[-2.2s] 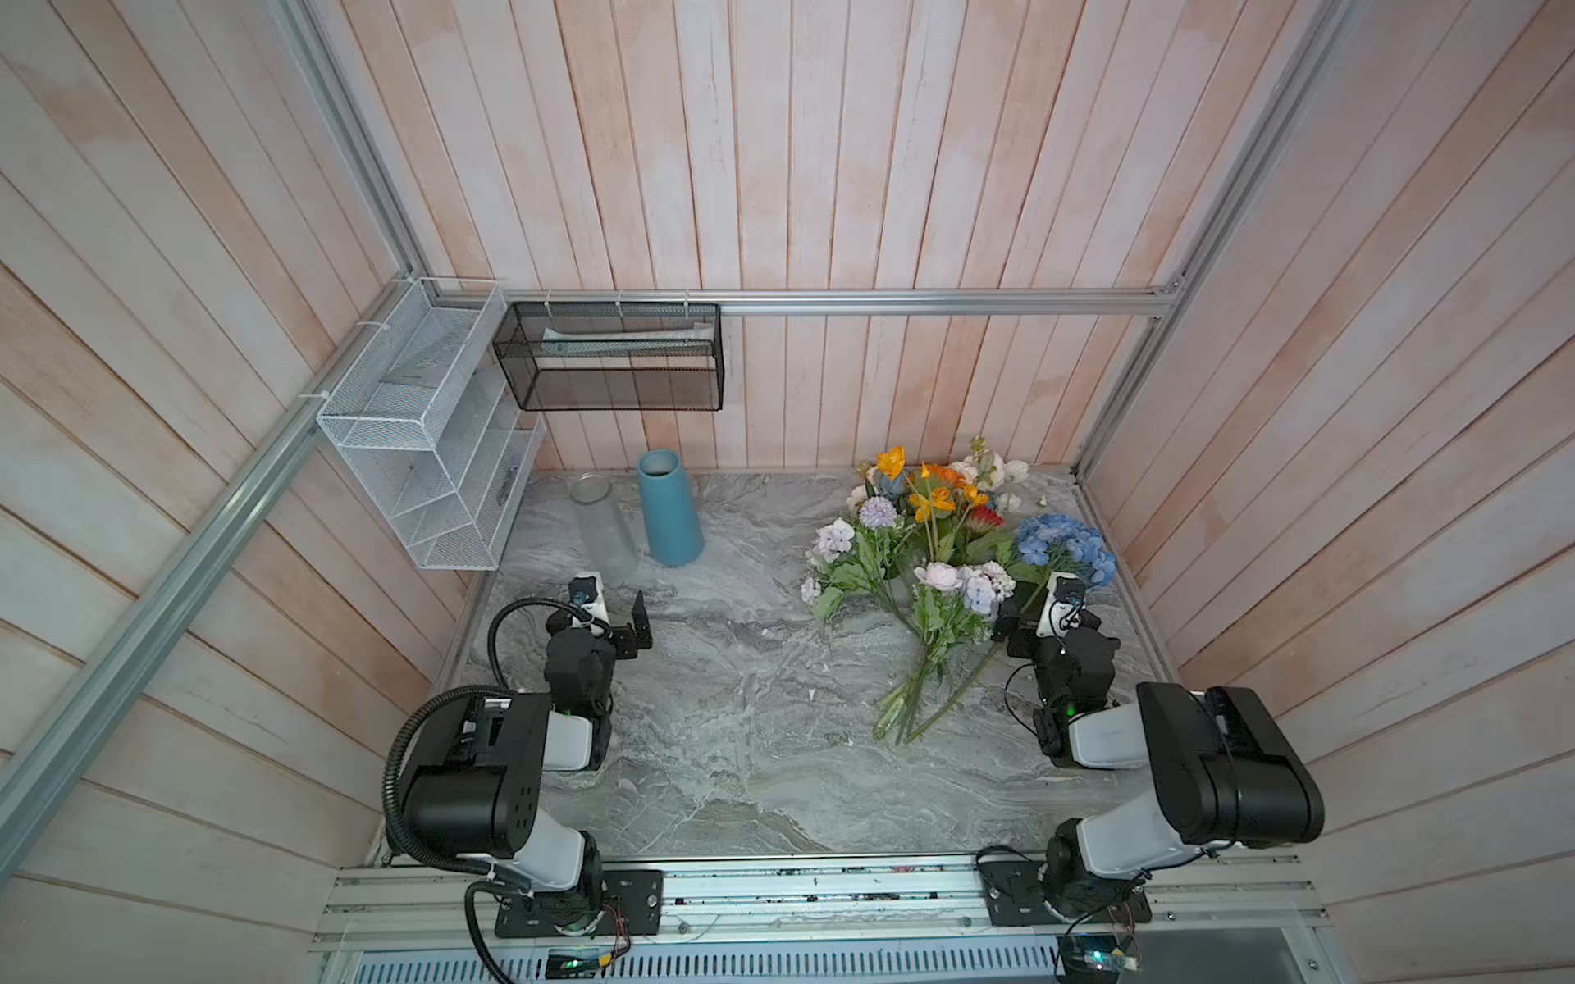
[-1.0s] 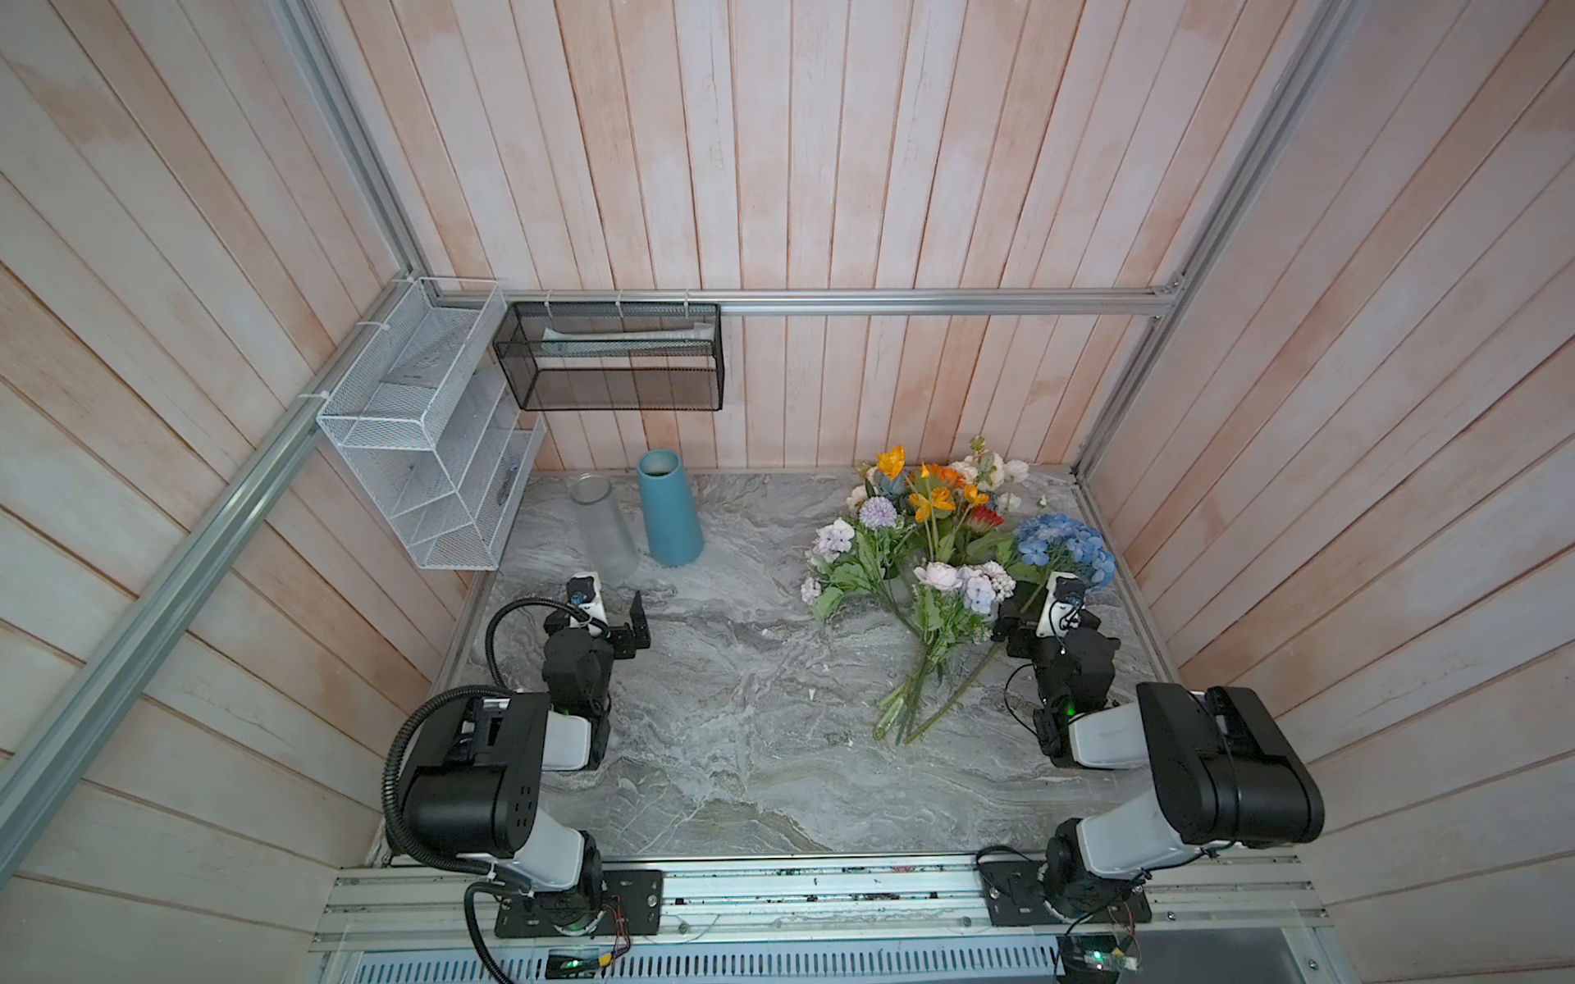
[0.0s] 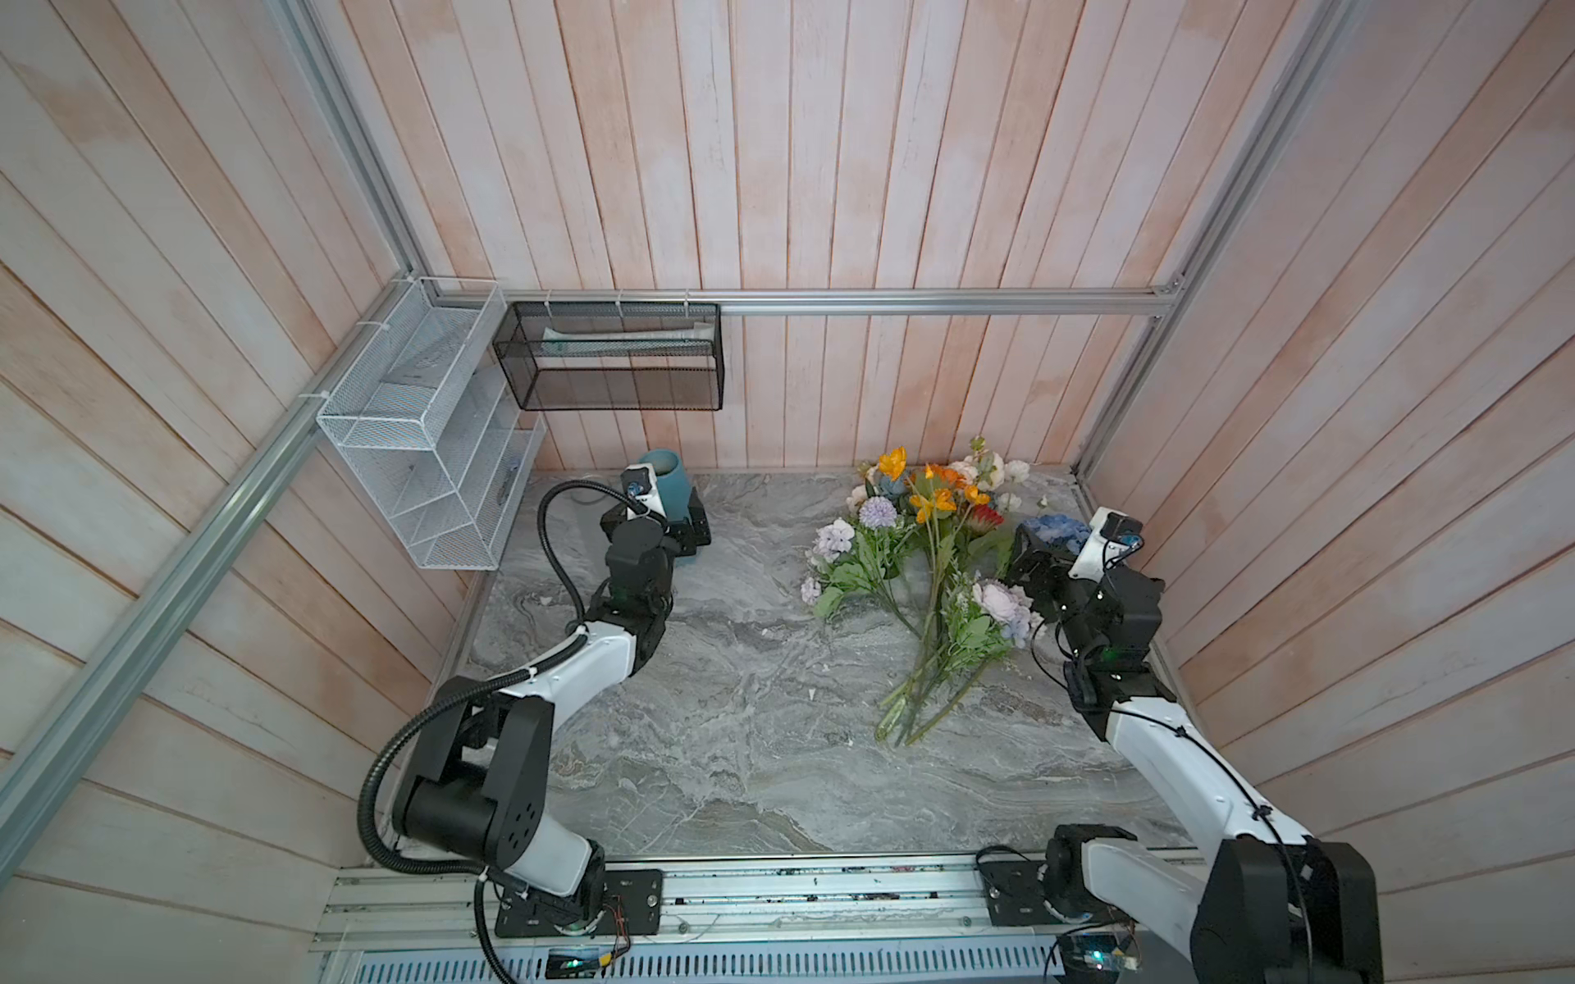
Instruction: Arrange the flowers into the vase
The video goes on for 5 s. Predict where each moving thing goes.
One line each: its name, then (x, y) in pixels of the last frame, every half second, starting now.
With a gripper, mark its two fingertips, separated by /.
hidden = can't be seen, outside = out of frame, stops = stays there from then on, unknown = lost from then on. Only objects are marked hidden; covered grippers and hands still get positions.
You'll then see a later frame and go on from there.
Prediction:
teal vase: (669, 509) (669, 509) (669, 509) (669, 509) (686, 521) (715, 541) (743, 561) (775, 610) stops
robot's left gripper: (633, 499)/(694, 492) (631, 487)/(689, 475) (623, 478)/(678, 464) (622, 476)/(669, 462) (640, 470)/(686, 463) (657, 487)/(705, 482) (715, 525)/(765, 526) (750, 566)/(803, 570) (745, 583)/(810, 587) (740, 601)/(803, 611) (679, 550)/(735, 546)
robot's right gripper: (1022, 527)/(1080, 543) (1013, 521)/(1069, 534) (1005, 523)/(1061, 534) (1000, 524)/(1057, 533) (999, 525)/(1057, 533) (997, 525)/(1055, 532) (988, 526)/(1046, 532) (981, 527)/(1039, 532) (949, 518)/(996, 523) (903, 554)/(937, 557) (897, 584)/(926, 584)

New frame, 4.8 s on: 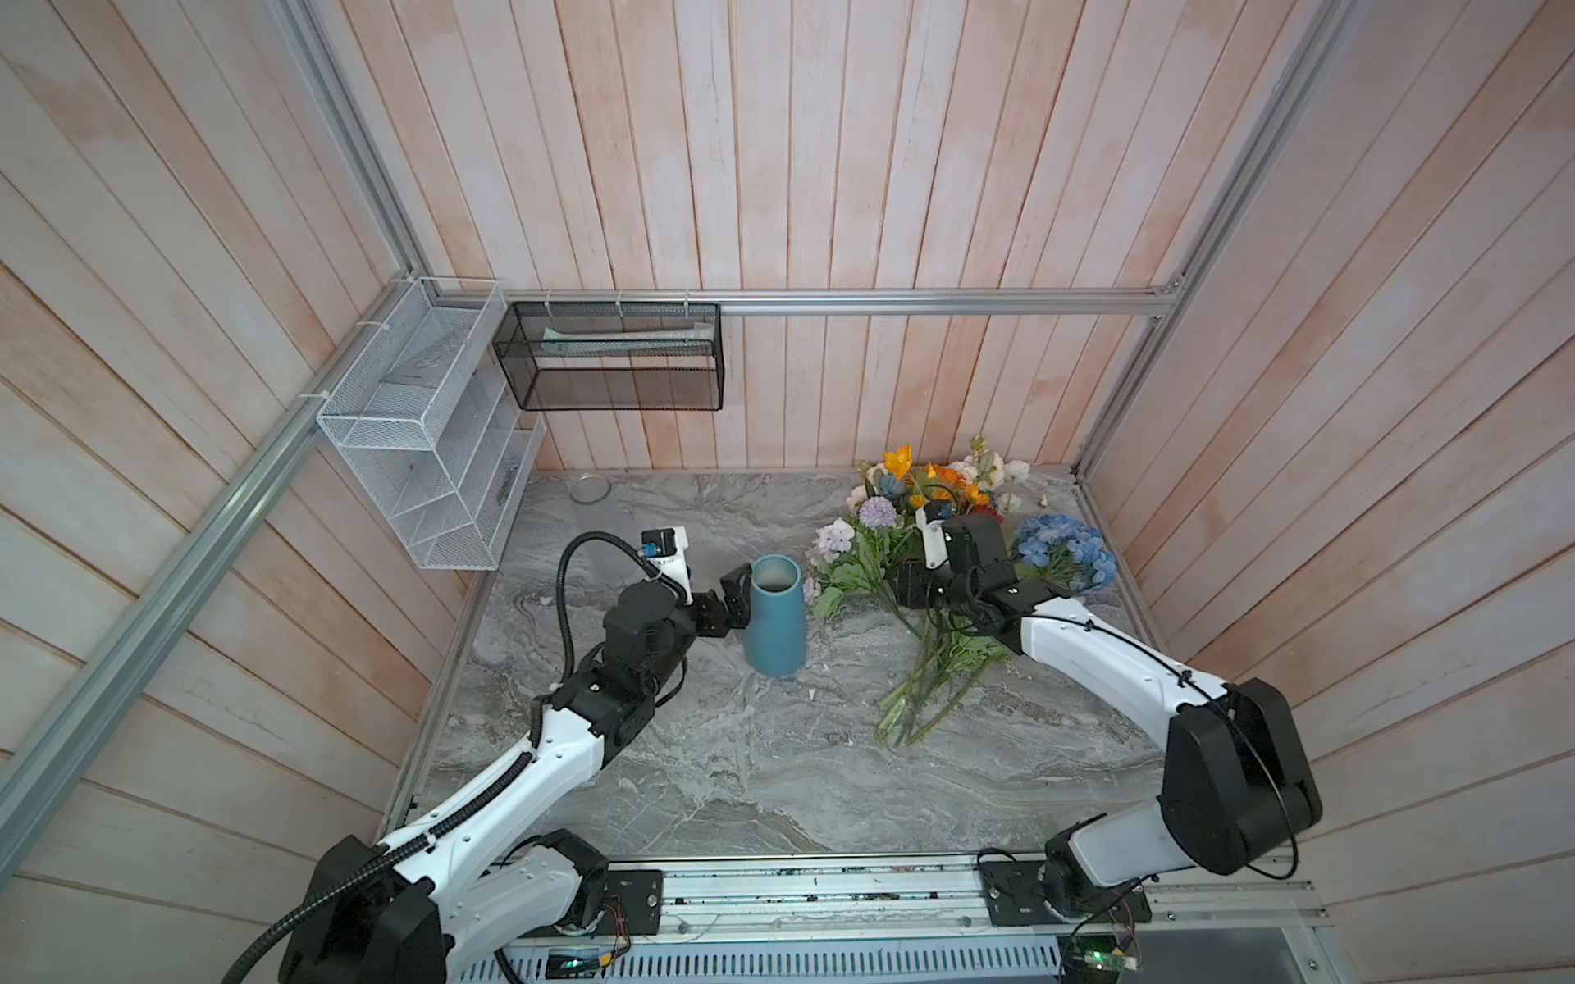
yellow poppy stem: (930, 571) (930, 571) (926, 569) (938, 543) (958, 485) (963, 354) (852, 306) (753, 379) (718, 491) (720, 503) (749, 496)
robot's left gripper: (692, 570)/(751, 569) (686, 544)/(740, 539) (684, 546)/(738, 540) (683, 547)/(736, 540) (677, 551)/(730, 541) (667, 572)/(714, 559) (659, 588)/(706, 574) (651, 592)/(698, 578) (658, 593)/(704, 583) (672, 605)/(716, 599) (694, 600)/(736, 606)
robot's right gripper: (889, 573)/(919, 572) (916, 589)/(942, 592) (925, 586)/(933, 588) (938, 559)/(939, 560) (952, 509)/(953, 510) (956, 391)/(957, 391) (835, 350)/(836, 349) (761, 405)/(762, 404) (739, 520)/(740, 519) (744, 546)/(756, 535) (763, 540)/(787, 517)

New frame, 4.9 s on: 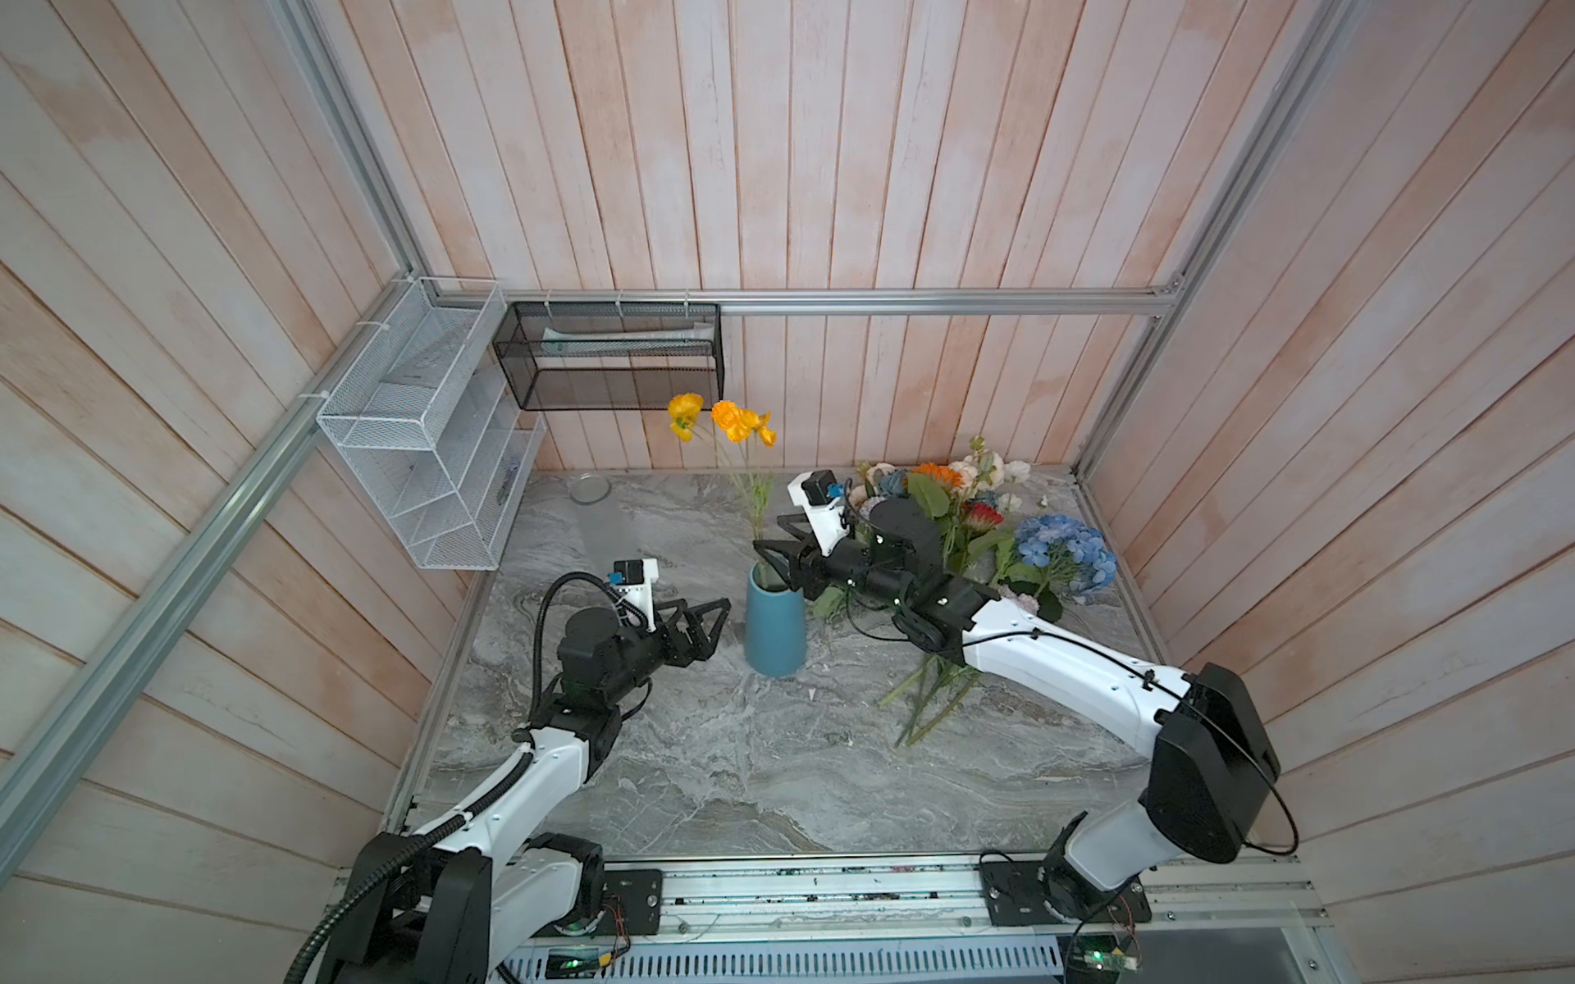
orange gerbera stem: (935, 571) (935, 571) (935, 571) (935, 571) (935, 571) (935, 571) (935, 571) (941, 558) (937, 516) (911, 441) (885, 365)
robot's left gripper: (687, 603)/(729, 605) (718, 557)/(760, 572) (752, 523)/(792, 539) (726, 515)/(769, 519) (722, 516)/(766, 519) (719, 519)/(763, 522) (719, 521)/(763, 523) (719, 520)/(763, 523) (718, 523)/(762, 526) (716, 523)/(762, 526) (703, 537)/(752, 540)
robot's right gripper: (755, 543)/(777, 522) (835, 515)/(862, 499) (905, 508)/(938, 499) (912, 516)/(939, 516) (931, 545)/(947, 549) (925, 534)/(936, 537) (923, 549)/(932, 551) (929, 547)/(931, 547) (950, 505)/(951, 505) (937, 439)/(938, 439) (890, 354)/(891, 353)

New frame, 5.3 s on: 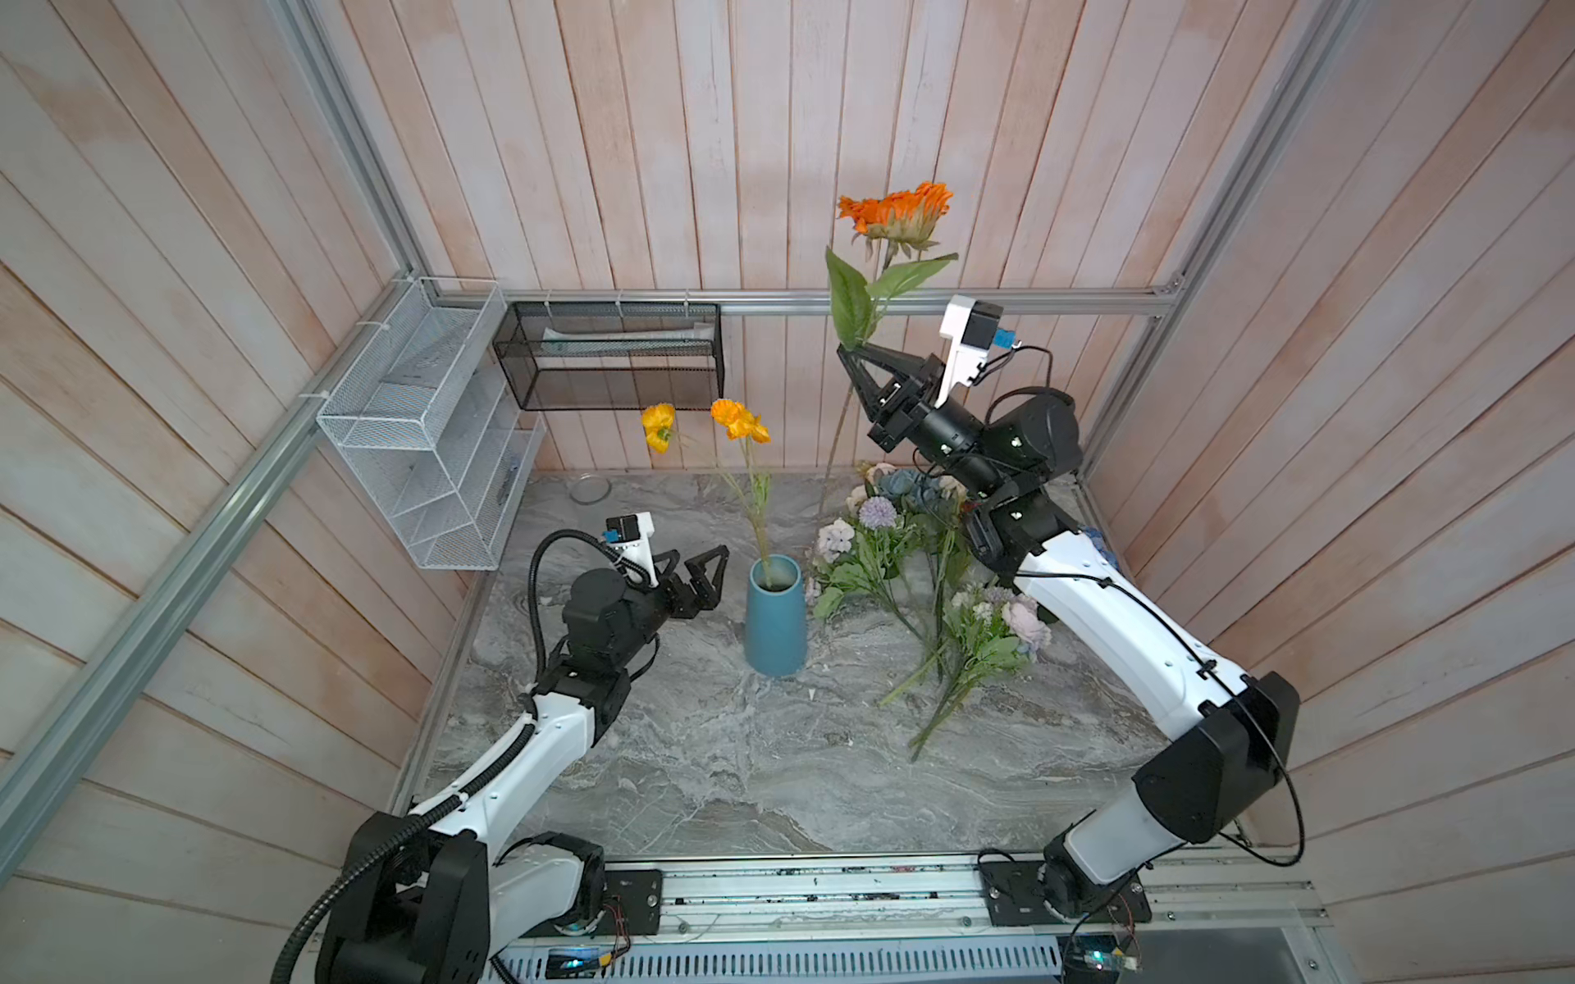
orange gerbera stem: (869, 320) (803, 385) (746, 452) (738, 495) (728, 503) (715, 502) stops
robot's right gripper: (840, 347)/(841, 346) (779, 358)/(780, 356) (736, 461)/(737, 459) (736, 513)/(737, 512) (730, 543)/(741, 528) (753, 544)/(771, 523) (855, 515)/(878, 504) (922, 544)/(941, 548) (934, 556)/(953, 564) (932, 562)/(941, 566) (937, 554)/(939, 555)

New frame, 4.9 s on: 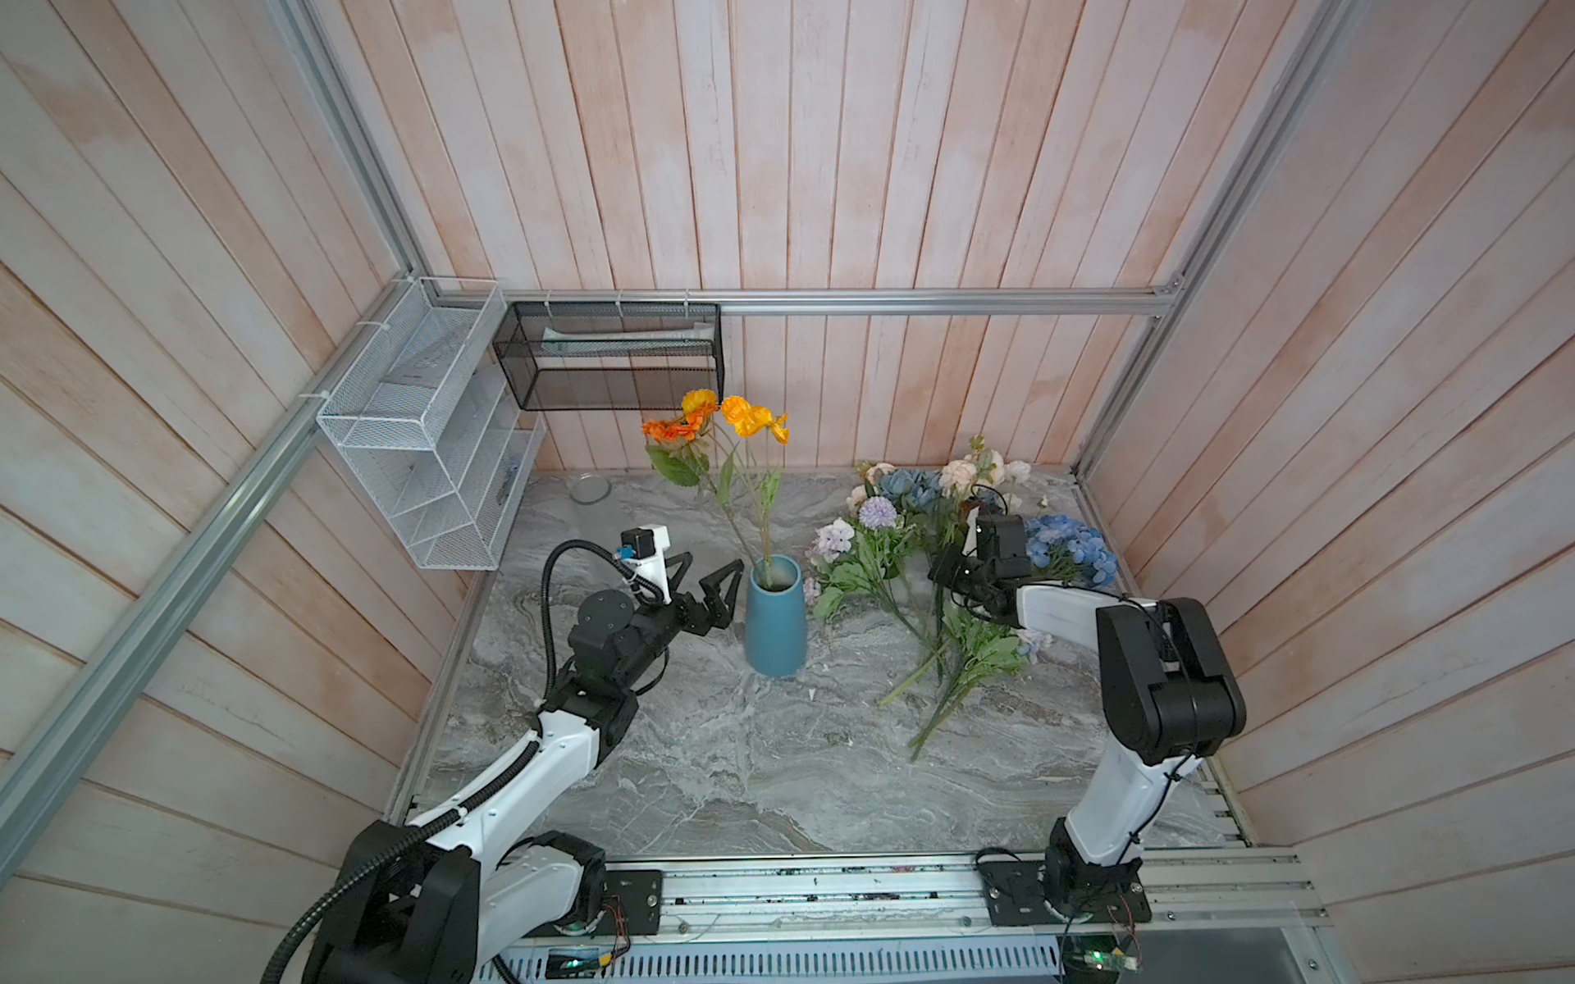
peach rose stem: (960, 556) (964, 499) (959, 466) (924, 383) (848, 330) (790, 344) (763, 436) (749, 481) (758, 497) (746, 512) (741, 512)
robot's right gripper: (936, 561)/(938, 561) (952, 519)/(953, 519) (950, 501)/(951, 501) (901, 455)/(902, 454) (812, 411)/(813, 410) (768, 442)/(768, 440) (759, 516)/(760, 514) (762, 545)/(763, 543) (763, 568)/(768, 561) (765, 575)/(774, 563) (772, 571)/(787, 551)

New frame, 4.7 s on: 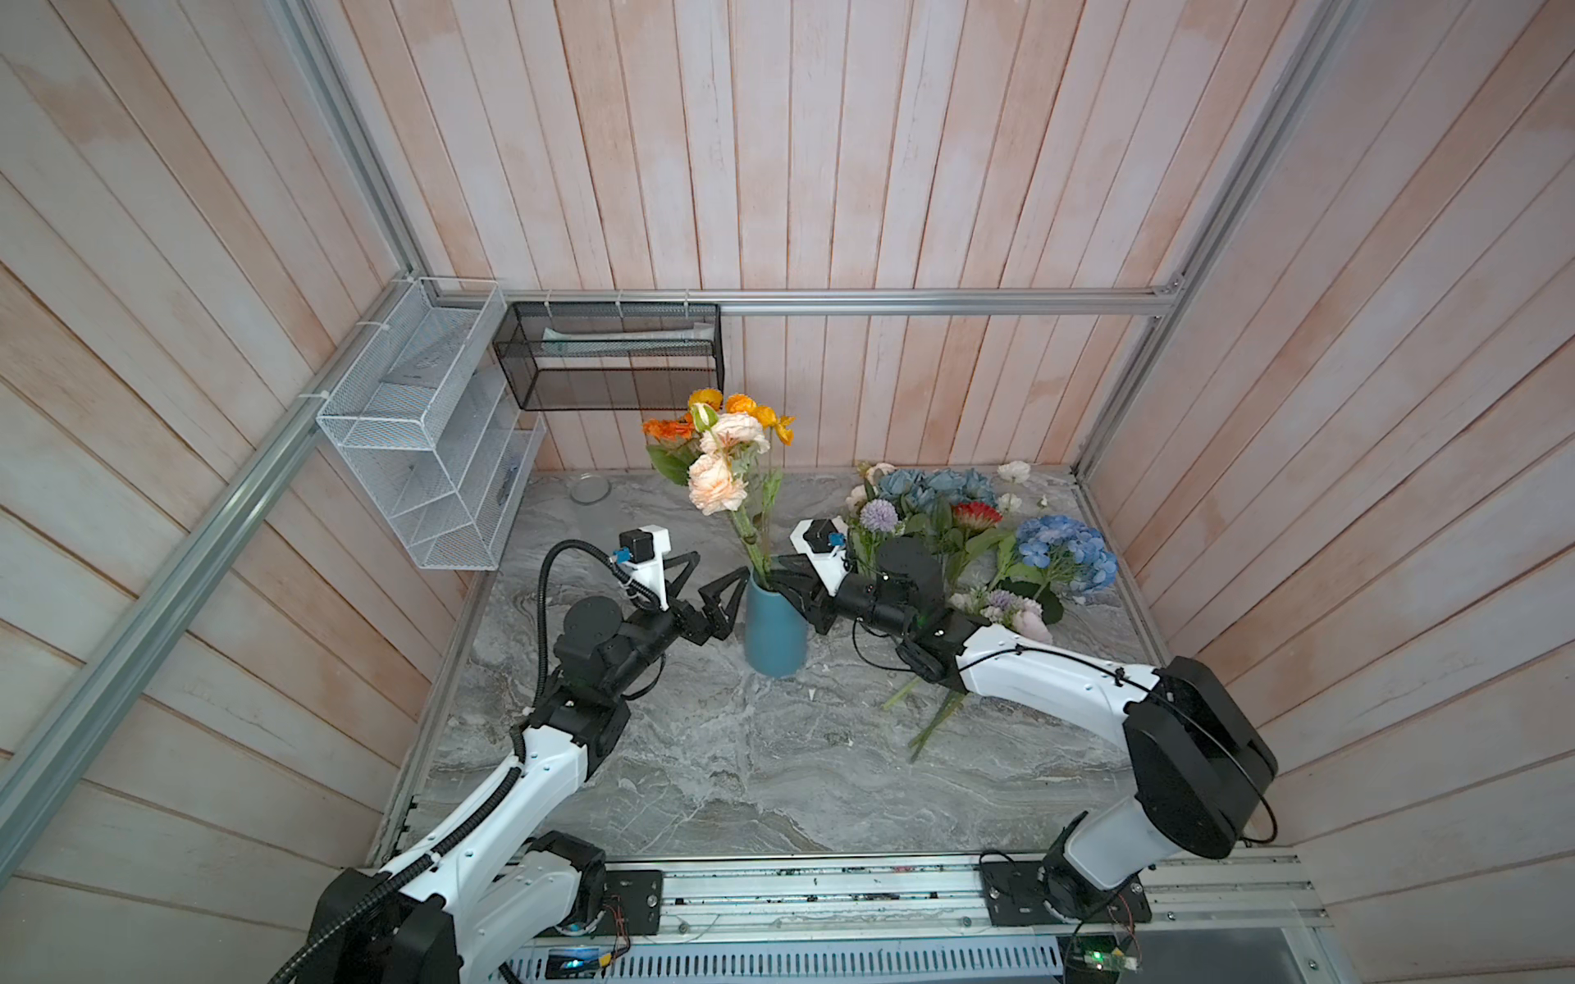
lilac flower bunch: (859, 563) (859, 563) (859, 563) (859, 563) (859, 563) (864, 559) (873, 552) (898, 505) (929, 450) (927, 422) (880, 434)
robot's left gripper: (700, 555)/(747, 572) (697, 555)/(745, 569) (689, 555)/(739, 568) (684, 563)/(734, 572) (682, 565)/(733, 574) (679, 564)/(730, 572) (679, 564)/(730, 572) (682, 564)/(732, 574) (707, 558)/(753, 574) (717, 524)/(763, 538) (708, 525)/(756, 533)
robot's right gripper: (766, 578)/(778, 561) (786, 554)/(803, 531) (854, 538)/(878, 531) (870, 627)/(892, 631) (861, 613)/(885, 609) (872, 613)/(887, 610) (882, 603)/(884, 603) (890, 551)/(891, 551) (897, 489)/(898, 489) (877, 462)/(877, 461) (817, 485)/(817, 484)

